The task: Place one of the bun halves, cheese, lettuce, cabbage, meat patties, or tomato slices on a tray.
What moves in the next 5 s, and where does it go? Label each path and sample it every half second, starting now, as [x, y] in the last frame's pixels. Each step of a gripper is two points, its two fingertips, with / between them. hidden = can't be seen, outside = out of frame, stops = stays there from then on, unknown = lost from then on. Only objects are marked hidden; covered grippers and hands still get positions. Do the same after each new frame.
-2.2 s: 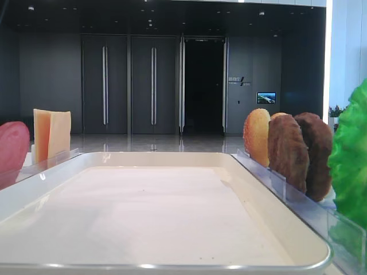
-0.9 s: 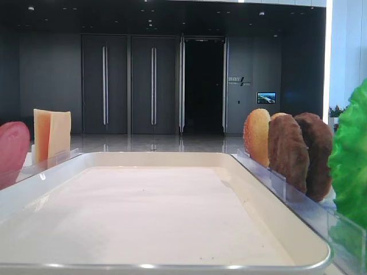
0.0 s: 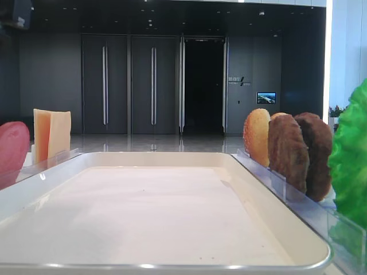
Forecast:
robot's left gripper: outside outside outside outside outside outside outside outside outside outside outside/[10, 50]

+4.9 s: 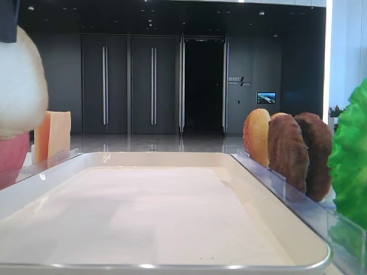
toasted bottom bun half: [5, 80] [89, 61] [115, 89] [132, 121] [141, 145] [148, 168] [148, 177] [146, 183] [143, 185] [140, 187] [134, 193]
robot's left gripper: outside [65, 48]/[80, 35] [93, 77]/[106, 63] [104, 112]/[117, 98] [146, 135]/[157, 122] [130, 155]/[141, 143] [129, 167]/[141, 156] [127, 169]/[139, 158] [124, 172]/[137, 161] [121, 175]/[133, 164] [98, 195]/[142, 158]

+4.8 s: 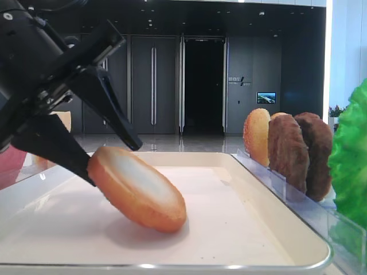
toasted bottom bun half: [136, 189] [128, 201] [123, 216] stops
robot's left gripper: [109, 186]/[143, 155] [82, 207]/[131, 169] [72, 184]/[120, 151] [74, 128]/[118, 93] [79, 22]/outside outside outside outside outside outside outside

